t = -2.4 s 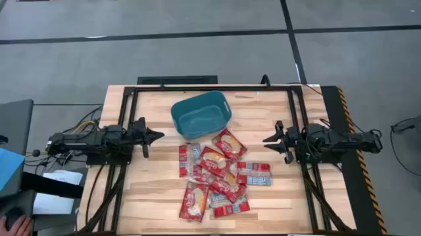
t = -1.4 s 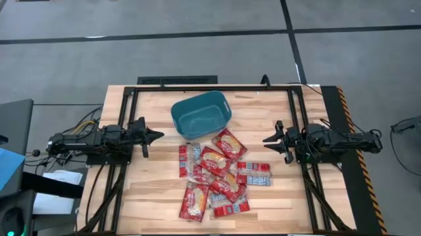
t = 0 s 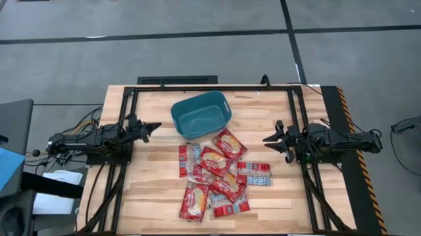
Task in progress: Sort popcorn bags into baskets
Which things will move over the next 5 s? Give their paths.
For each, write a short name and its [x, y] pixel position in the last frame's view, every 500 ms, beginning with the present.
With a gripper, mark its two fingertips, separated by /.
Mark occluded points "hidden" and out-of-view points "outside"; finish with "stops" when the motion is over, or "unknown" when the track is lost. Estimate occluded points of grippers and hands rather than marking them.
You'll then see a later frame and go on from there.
red popcorn bag: [253, 174] [253, 174] [253, 174] [253, 174] [253, 174] [253, 174] [252, 176] [253, 176] [236, 155] [208, 111] [208, 113]
robot's left gripper: [161, 123]/[161, 123] [155, 114]/[155, 114] [152, 109]/[150, 109] [150, 107]/[146, 109] [161, 114]/[159, 118] [162, 116]/[162, 120] stops
robot's right gripper: [265, 145]/[263, 140] [267, 142]/[265, 138] [278, 115]/[277, 108] [262, 149]/[263, 140] [256, 166]/[255, 156] [253, 175]/[252, 165] [253, 173]/[253, 170] [253, 170]/[253, 170] [236, 145]/[236, 145] [209, 104]/[208, 103] [206, 109]/[206, 108]

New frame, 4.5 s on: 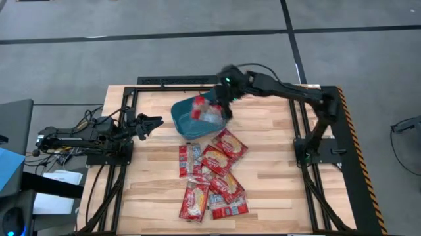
red popcorn bag: [208, 111] [208, 113] [207, 121] stops
red popcorn bag: [230, 145] [230, 145] [230, 145] [230, 145] [230, 145] [230, 145] [230, 145] [230, 145] [231, 145] [232, 144] [228, 133]
robot's right gripper: [209, 104]/[208, 103] [206, 109]/[206, 108] [206, 117]/[203, 110] [224, 108]/[226, 98] [257, 113]/[262, 104] [255, 132]/[260, 125] [238, 138]/[243, 131] [234, 147]/[239, 140] [237, 145]/[237, 145] [239, 140]/[239, 140] [236, 130]/[236, 130]

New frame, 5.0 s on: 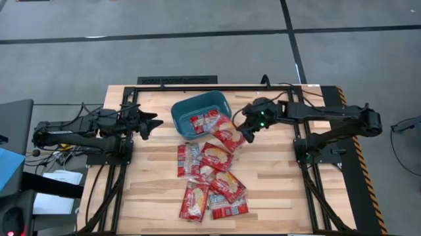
red popcorn bag: [228, 133] [210, 115] [208, 117] [207, 119] stops
red popcorn bag: [216, 157] [216, 157] [216, 157] [216, 157] [216, 157] [216, 157] [216, 157] [216, 157] [217, 157] [213, 155] [211, 142]
robot's right gripper: [236, 130]/[236, 130] [218, 110]/[218, 110] [209, 110]/[209, 110] [209, 116]/[208, 113] [218, 125]/[216, 115] [240, 159]/[240, 150] [231, 159]/[235, 152] [226, 162]/[230, 155] [226, 157]/[227, 157] [223, 152]/[223, 152] [221, 126]/[221, 126]

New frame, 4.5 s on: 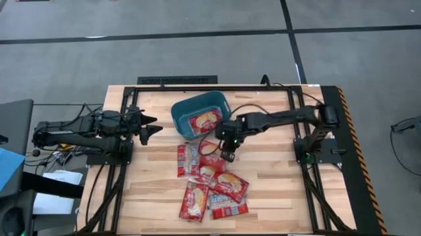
red popcorn bag: [213, 155] [211, 142] [208, 129] [206, 118] stops
robot's left gripper: [159, 119]/[163, 127] [158, 119]/[163, 127] [156, 115]/[162, 122] [154, 112]/[161, 118] [153, 111]/[161, 116] [153, 111]/[160, 116] [153, 111]/[160, 117] [153, 111]/[160, 117] [153, 111]/[160, 117] [153, 112]/[160, 118] [156, 117]/[162, 125]
robot's right gripper: [223, 152]/[223, 152] [221, 126]/[221, 126] [216, 105]/[216, 105] [212, 112]/[212, 111] [210, 109]/[208, 106] [209, 110]/[207, 103] [203, 119]/[202, 118] [203, 122]/[203, 121] [202, 120]/[202, 120] [204, 119]/[203, 118] [232, 141]/[232, 140]

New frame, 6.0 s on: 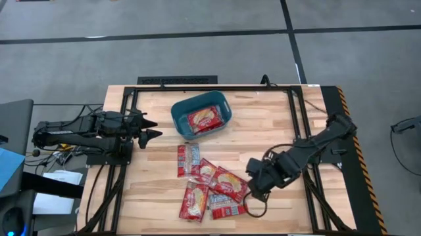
red popcorn bag: [230, 184] [229, 184] [228, 184] [228, 184] [228, 183] [228, 183] [228, 182] [223, 179] [216, 169] [216, 157] [217, 154]
red popcorn bag: [228, 205] [228, 205] [228, 205] [228, 205] [228, 205] [228, 205] [228, 205] [229, 204] [231, 194] [235, 176] [237, 166]
red popcorn bag: [189, 160] [189, 160] [189, 160] [188, 159] [188, 159] [188, 159] [188, 159] [187, 160] [185, 160] [184, 160] [179, 160]
robot's left gripper: [159, 124]/[163, 132] [158, 122]/[163, 128] [161, 123]/[166, 129] [162, 124]/[168, 130] [163, 125]/[168, 131] [169, 129]/[173, 135] [172, 132]/[176, 138] stops
robot's right gripper: [258, 184]/[262, 173] [237, 176]/[239, 167] [232, 183]/[233, 174] [233, 178]/[233, 177] [233, 168]/[233, 167] [243, 189]/[250, 182] [238, 194]/[247, 192] [234, 184]/[237, 184] [230, 175]/[230, 175] [228, 160]/[228, 160] [229, 154]/[229, 154]

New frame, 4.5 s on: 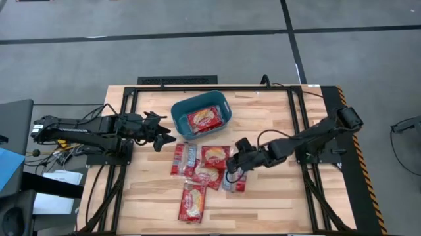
red popcorn bag: [216, 157] [217, 154] [217, 157] [212, 163] [210, 163] [209, 163] [207, 163] [206, 163] [210, 156] [221, 138] [211, 119]
red popcorn bag: [235, 176] [237, 166] [236, 171] [234, 183] stops
red popcorn bag: [184, 160] [179, 160] stops
robot's right gripper: [228, 160]/[228, 160] [229, 154]/[229, 154] [230, 161]/[230, 161] [224, 168]/[228, 164] [221, 163]/[227, 158] [226, 159]/[234, 154] [222, 161]/[229, 157] [221, 160]/[221, 160] [219, 152]/[219, 152] [222, 134]/[222, 134] [213, 113]/[213, 113]

